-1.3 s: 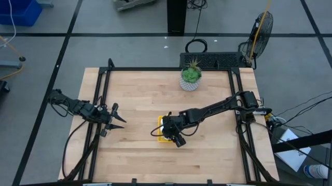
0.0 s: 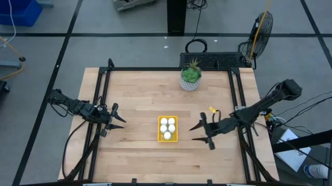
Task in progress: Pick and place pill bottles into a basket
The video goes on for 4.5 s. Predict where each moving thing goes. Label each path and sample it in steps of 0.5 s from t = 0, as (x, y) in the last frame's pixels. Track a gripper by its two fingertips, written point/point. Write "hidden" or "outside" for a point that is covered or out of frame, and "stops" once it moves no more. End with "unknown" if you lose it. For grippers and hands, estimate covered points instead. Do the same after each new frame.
robot's right gripper: (191, 139)/(189, 131) (200, 134)/(198, 126) (205, 132)/(203, 124) (206, 131)/(204, 123) (213, 126)/(210, 118) (221, 121)/(217, 112) (228, 116)/(224, 107) (213, 127)/(211, 118) stops

